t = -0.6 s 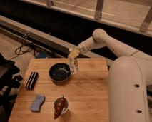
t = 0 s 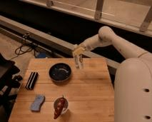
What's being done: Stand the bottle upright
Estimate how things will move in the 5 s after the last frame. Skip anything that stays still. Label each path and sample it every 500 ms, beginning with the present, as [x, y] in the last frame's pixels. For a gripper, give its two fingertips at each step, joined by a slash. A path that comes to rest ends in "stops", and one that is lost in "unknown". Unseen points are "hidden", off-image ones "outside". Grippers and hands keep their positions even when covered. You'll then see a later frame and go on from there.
clear plastic bottle: [78, 58] [78, 57] [78, 57] [79, 55] [82, 54] [84, 56] [85, 59] [85, 62] [85, 63] stops
robot's right gripper: [75, 53]/[75, 51] [76, 52]/[77, 51] [76, 51]/[76, 50] [77, 51]/[77, 50] [80, 50]/[80, 49] [82, 52]/[82, 51] [83, 54]/[84, 53] [84, 56]/[84, 55] [82, 59]/[84, 56] [81, 62]/[86, 53] [81, 60]/[84, 52]

